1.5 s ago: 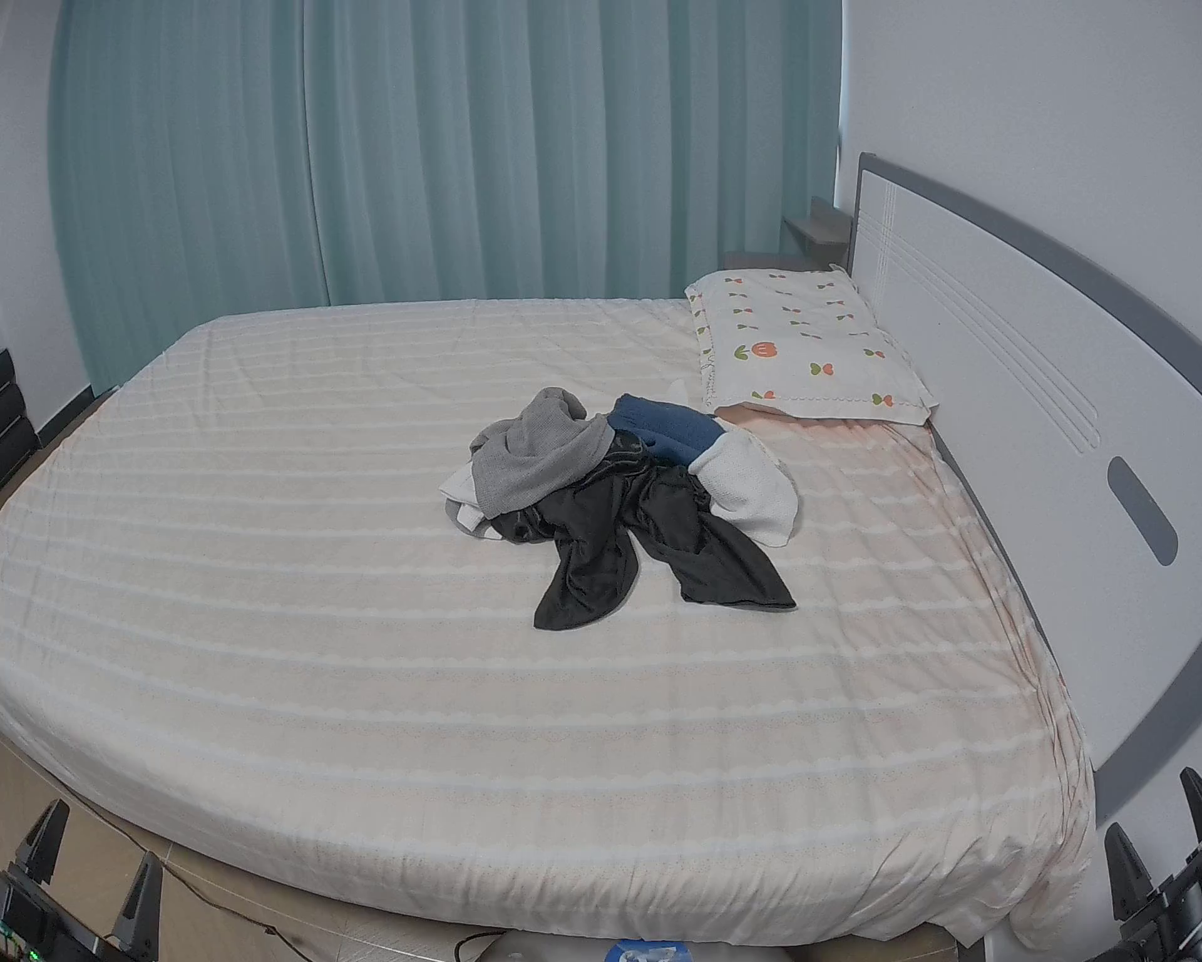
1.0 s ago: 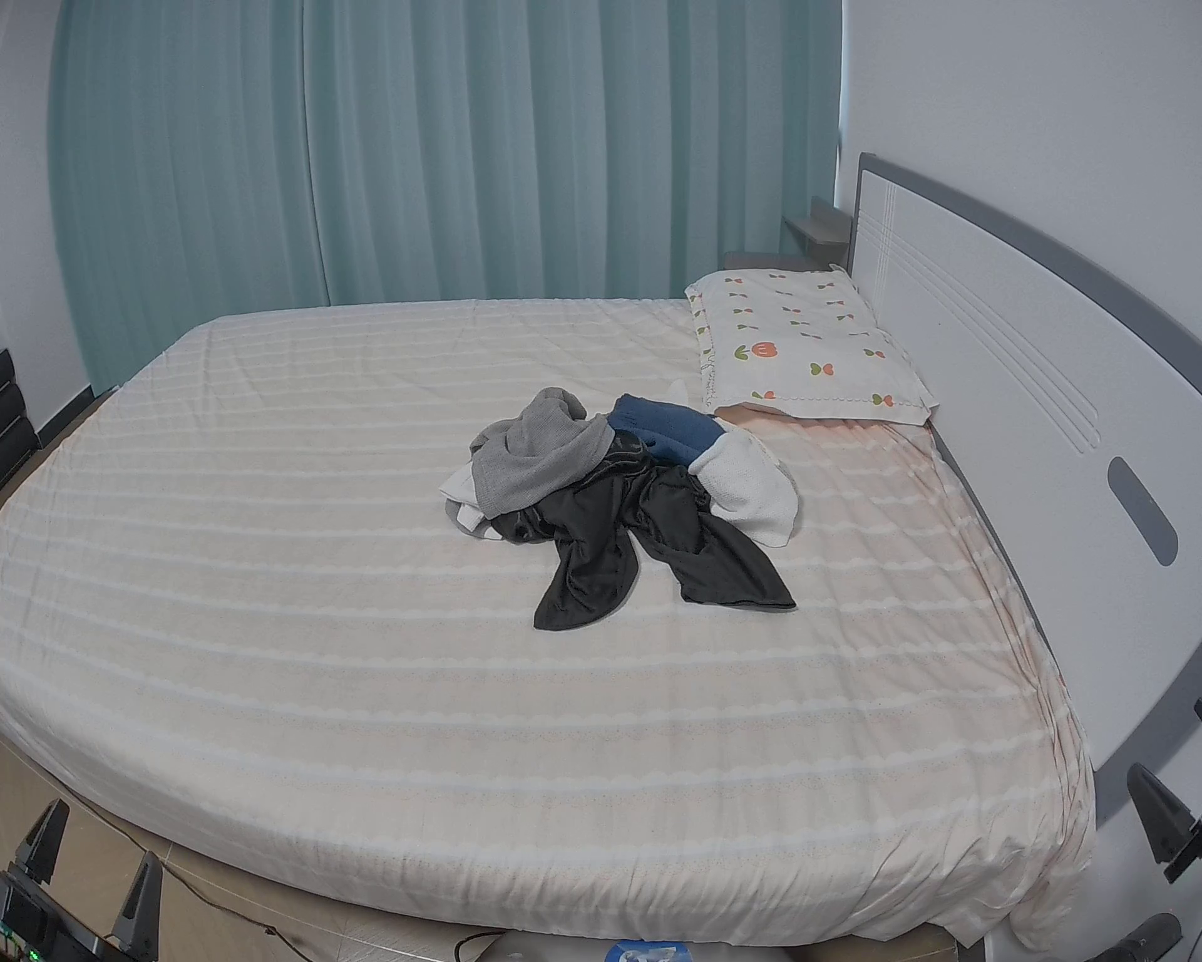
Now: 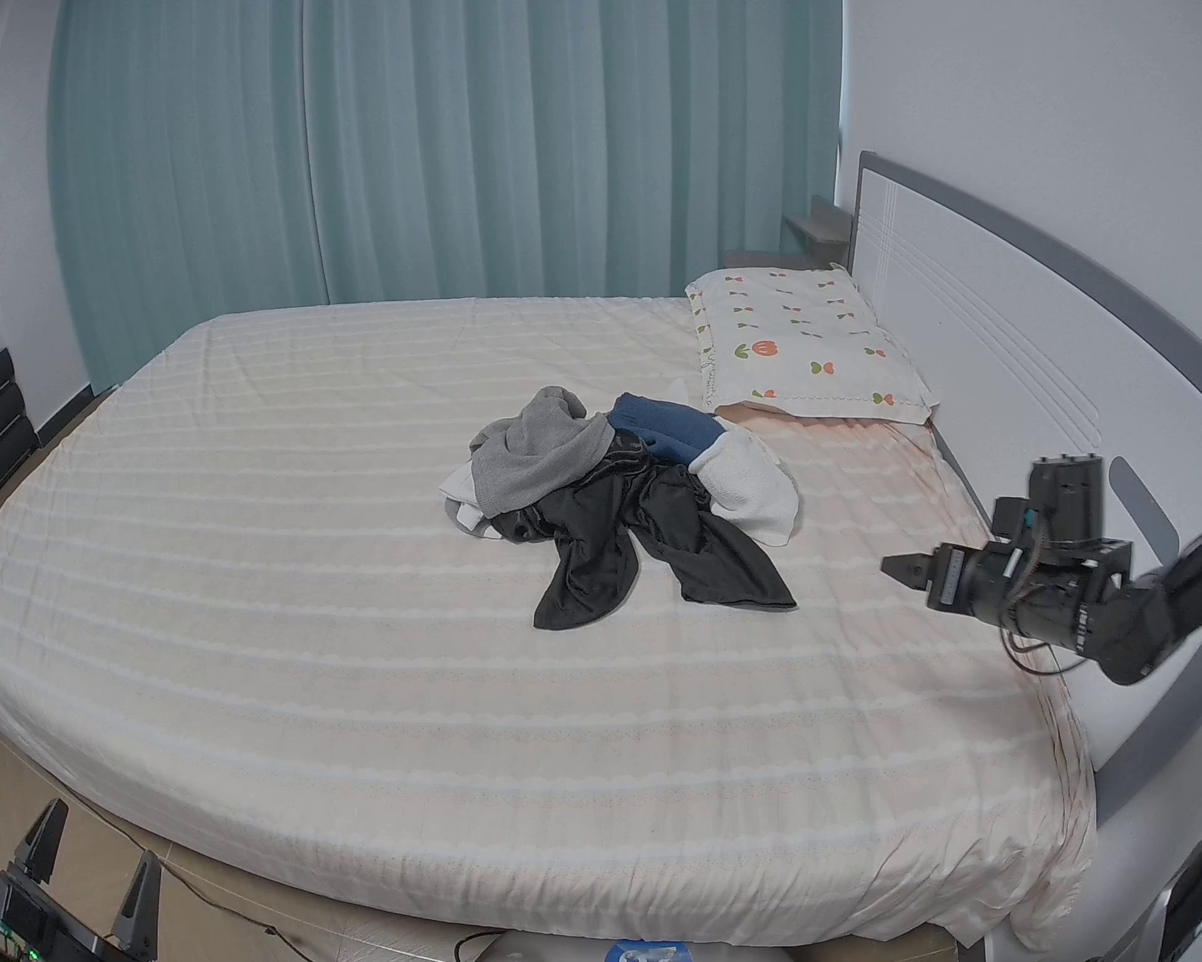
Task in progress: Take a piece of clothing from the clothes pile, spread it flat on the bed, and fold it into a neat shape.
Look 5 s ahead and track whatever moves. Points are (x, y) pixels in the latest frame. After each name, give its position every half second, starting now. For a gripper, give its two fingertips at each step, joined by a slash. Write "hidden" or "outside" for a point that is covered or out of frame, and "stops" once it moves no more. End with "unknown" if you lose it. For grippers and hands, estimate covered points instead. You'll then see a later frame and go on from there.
black T-shirt: (644, 532) (644, 532) (644, 532) (643, 533) (643, 535) (645, 552) (669, 592) (699, 626) (708, 634) (709, 636) (726, 637)
robot's left gripper: (63, 802)/(150, 853) (63, 802)/(149, 853) (63, 802)/(150, 853) (64, 802)/(150, 853) (63, 802)/(148, 852) (61, 802)/(147, 850) (59, 799)/(144, 848) (37, 701)/(114, 774) (230, 661)/(319, 732) (448, 680)/(552, 731) (534, 693)/(639, 718)
robot's right gripper: (891, 555)/(966, 571) (762, 541)/(831, 570) (737, 562)/(800, 594) (732, 553)/(788, 586) (754, 566)/(758, 569) (746, 603)/(750, 607) (783, 657)/(786, 660) (859, 643)/(861, 646) (875, 636)/(876, 640) (848, 619)/(849, 622) (840, 581)/(841, 585)

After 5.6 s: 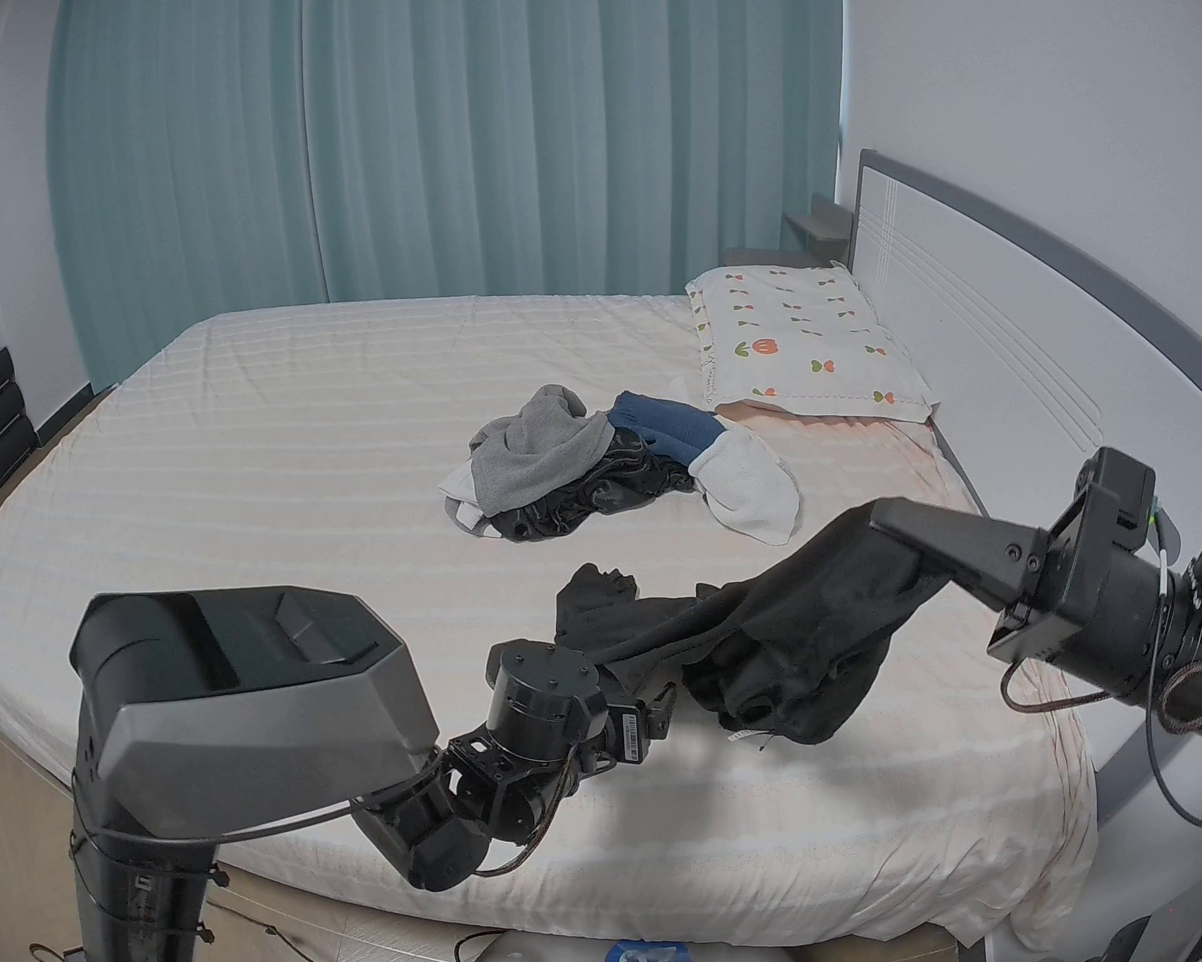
black T-shirt: (763, 637) (781, 616) (781, 616) (746, 667) (690, 700) (686, 702) (686, 691) (689, 679) (692, 677) (688, 674) (680, 672)
robot's left gripper: (567, 677)/(666, 685) (558, 673)/(647, 671) (578, 682)/(617, 679) (534, 653)/(540, 651) (466, 664)/(471, 660) (430, 645)/(433, 640) (424, 657)/(428, 652) (423, 664)/(427, 659) (419, 660)/(422, 655) (404, 635)/(407, 630) (366, 617)/(369, 612)
robot's right gripper: (891, 492)/(889, 497) (908, 397)/(907, 404) (896, 384)/(896, 390) (867, 469)/(868, 474) (848, 569)/(849, 573) (898, 527)/(898, 531) (911, 526)/(911, 530) (916, 540)/(916, 544) (899, 539)/(899, 543) (896, 503)/(898, 506) (875, 511)/(878, 514)

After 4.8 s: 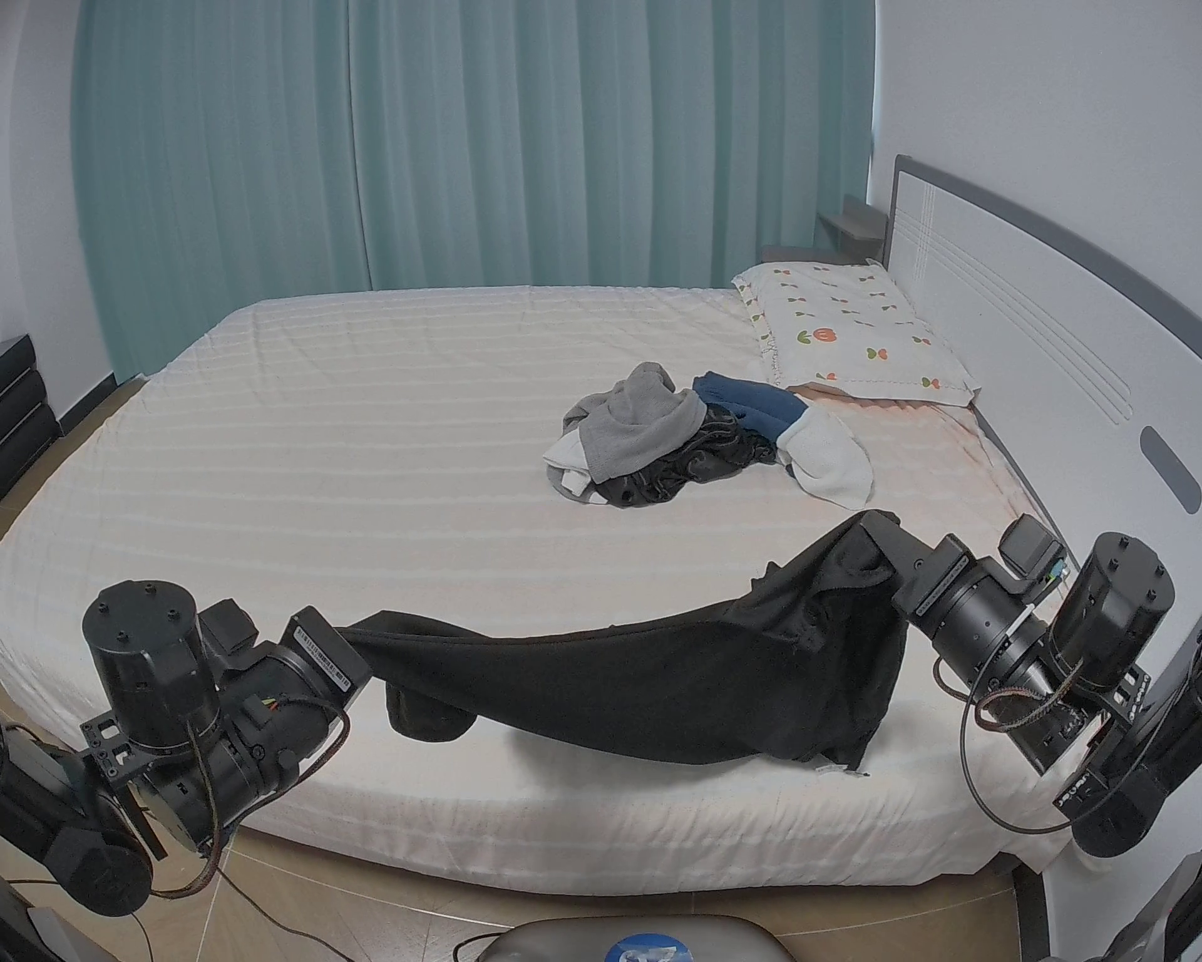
black T-shirt: (682, 671) (678, 673) (677, 677) (679, 681) (680, 684) (678, 690) (686, 678) (701, 652) (674, 516) (667, 522) (667, 566)
robot's left gripper: (384, 626)/(388, 621) (356, 612)/(359, 607) (345, 614)/(348, 609) (345, 621)/(349, 616) (346, 625)/(349, 620) (347, 628)/(351, 623) (361, 645)/(364, 640) (355, 633)/(358, 628) (321, 519)/(325, 512) (364, 453)/(367, 446) (423, 454)/(427, 448)
robot's right gripper: (878, 508)/(881, 512) (876, 497)/(879, 501) (875, 487)/(877, 491) (872, 485)/(874, 490) (869, 487)/(871, 491) (865, 495)/(867, 499) (864, 541)/(866, 544) (970, 438)/(969, 443) (1080, 146)/(1079, 153) (1007, 171)/(1008, 176) (960, 233)/(962, 238)

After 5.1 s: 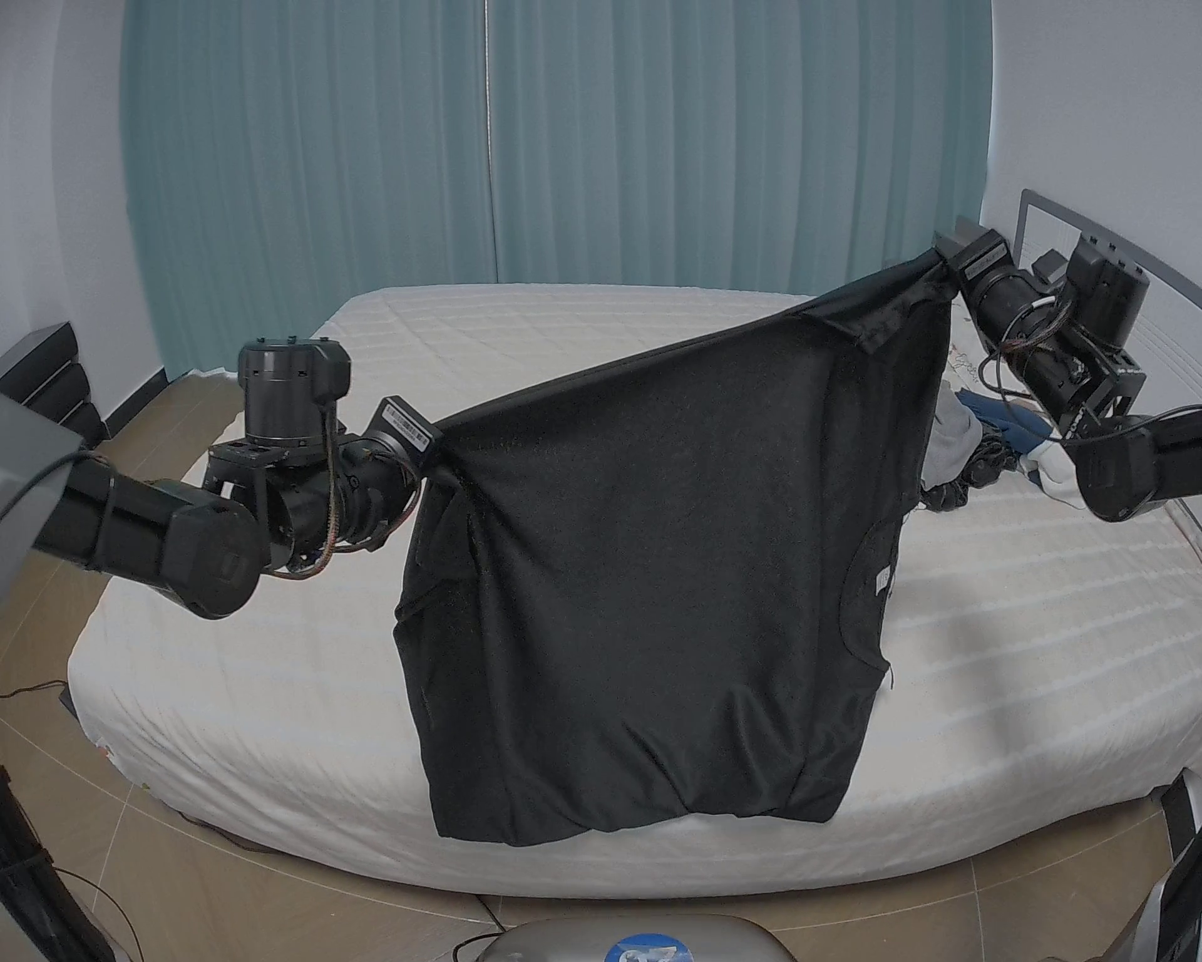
black T-shirt: (667, 575) (657, 658) (653, 720) (651, 735) (650, 738) (650, 738) (650, 738) (648, 717) (644, 680) (644, 671) (652, 671)
robot's left gripper: (434, 457)/(437, 451) (471, 501)/(475, 496) (474, 580)/(504, 540) (443, 642)/(494, 582) (431, 626)/(474, 556) (398, 676)/(440, 603) (393, 740)/(433, 667) (395, 763)/(437, 693) (395, 764)/(437, 694) (396, 762)/(438, 693) (397, 769)/(443, 703)
robot's right gripper: (952, 242)/(954, 246) (905, 358)/(907, 361) (861, 449)/(879, 470) (840, 513)/(889, 558) (836, 565)/(887, 608) (854, 630)/(904, 673) (858, 713)/(910, 750) (856, 731)/(907, 768) (845, 714)/(893, 754) (848, 723)/(861, 733) (907, 706)/(909, 708)

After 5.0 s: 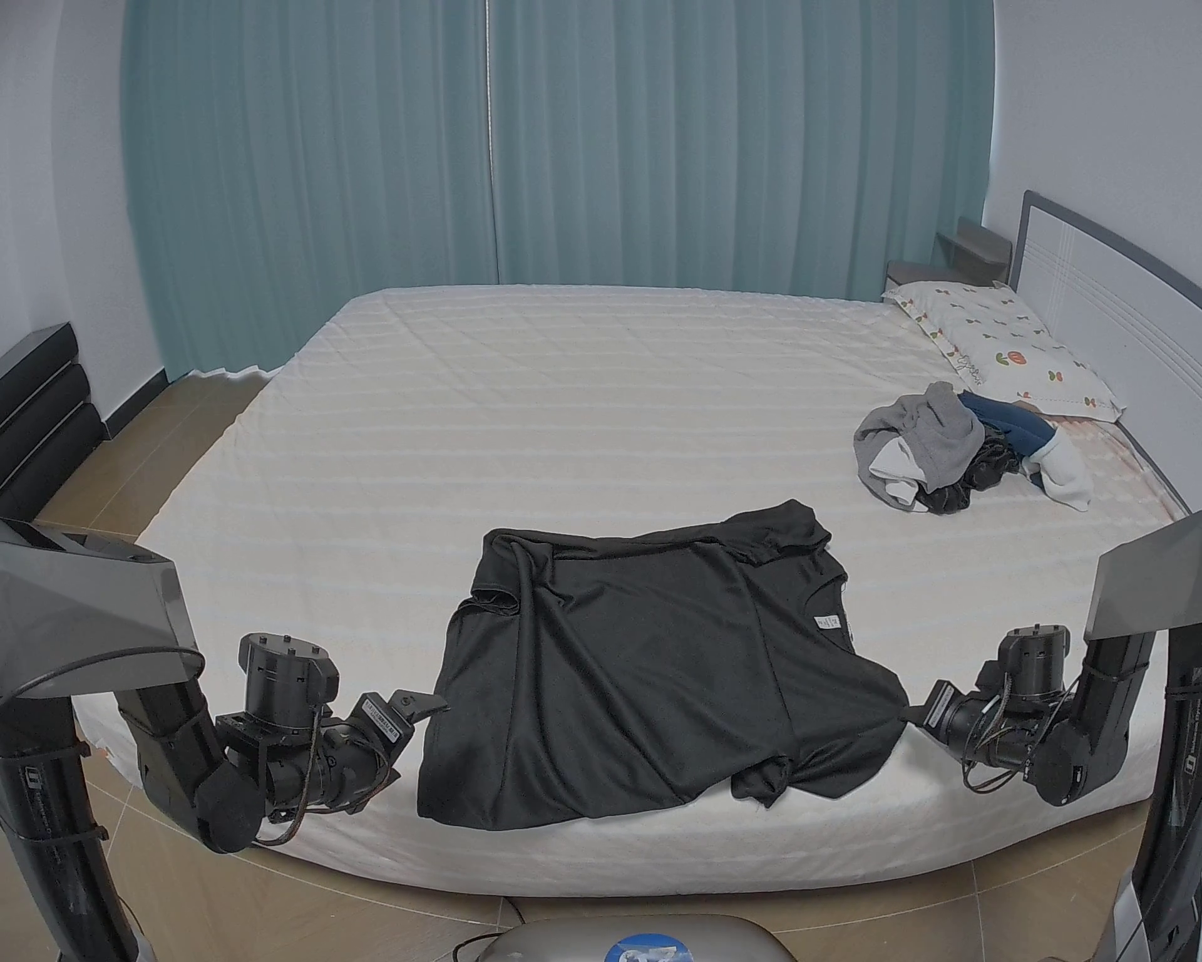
black T-shirt: (652, 671) (658, 669) (659, 667) (659, 667) (660, 663) (663, 649) (663, 652) (663, 652) (663, 649) (660, 632) (658, 625)
robot's left gripper: (397, 769)/(443, 703) (400, 785)/(462, 736) (408, 799)/(479, 759) (418, 776)/(478, 746) (421, 748)/(425, 746) (374, 705)/(377, 701) (378, 706)/(381, 703) (379, 709)/(381, 706) (379, 708)/(382, 705) (367, 669)/(369, 666) (356, 655)/(357, 651)
robot's right gripper: (907, 706)/(909, 708) (933, 672)/(936, 674) (944, 656)/(946, 659) (941, 657)/(943, 660) (942, 653)/(944, 656) (937, 630)/(939, 632) (917, 620)/(950, 661) (898, 668)/(935, 701) (894, 685)/(897, 687) (893, 617)/(894, 619) (867, 584)/(878, 599)

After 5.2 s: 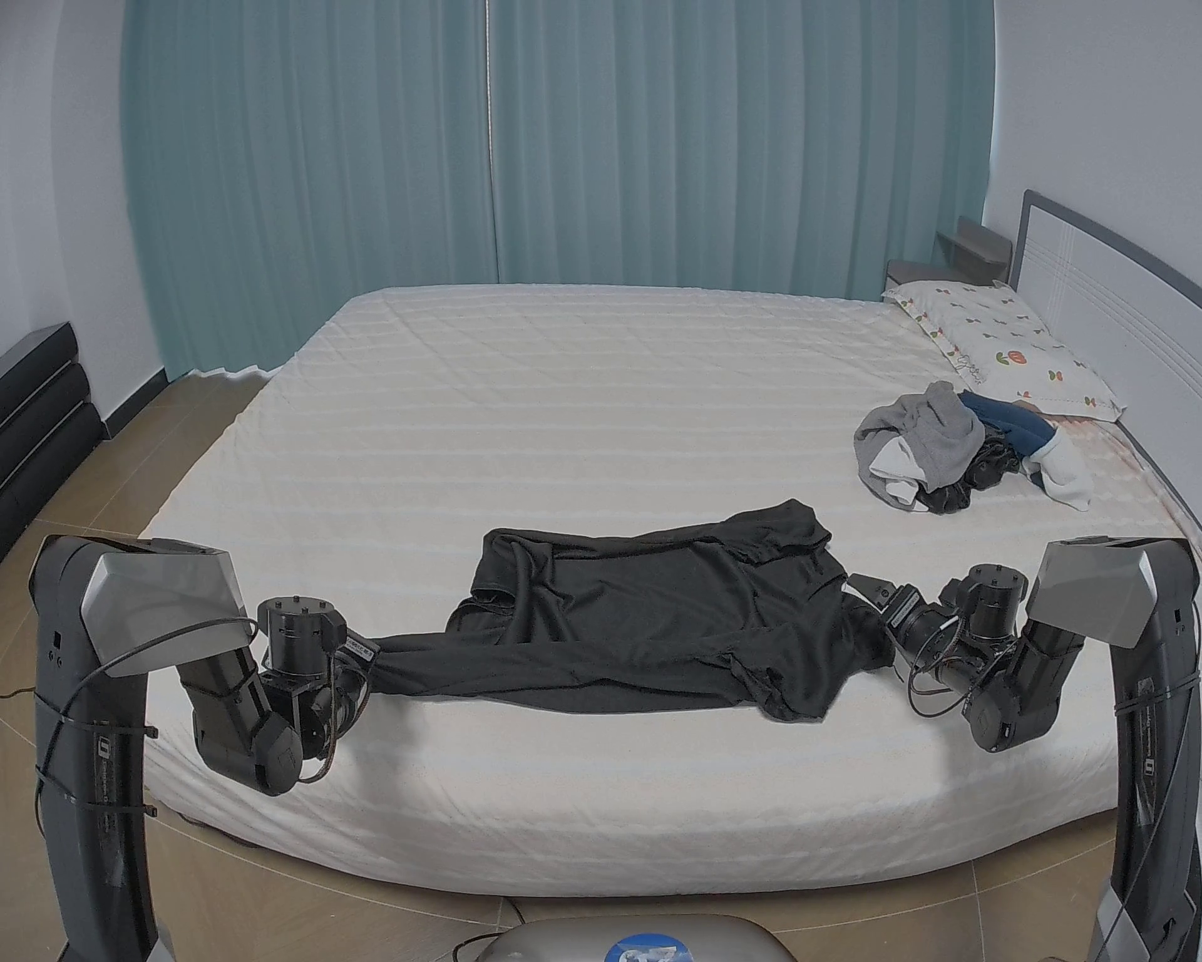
black T-shirt: (657, 624) (657, 624) (657, 624) (658, 625) (658, 640) (659, 666) (661, 680) stops
robot's left gripper: (357, 656)/(358, 652) (357, 656)/(359, 652) (358, 657)/(359, 653) (358, 658)/(360, 654) (353, 679)/(355, 675) (361, 744)/(365, 742) (371, 790)/(378, 787) (344, 791)/(414, 757) (355, 750)/(408, 697) (356, 735)/(403, 677) (363, 736)/(408, 678)
robot's right gripper: (857, 572)/(887, 615) (838, 618)/(869, 665) (808, 636)/(845, 681) (839, 680)/(841, 683) (873, 702)/(876, 704) (932, 782)/(935, 783) (934, 819)/(940, 820) (921, 761)/(975, 782) (920, 714)/(963, 755) (911, 693)/(942, 747) (905, 650)/(923, 712)

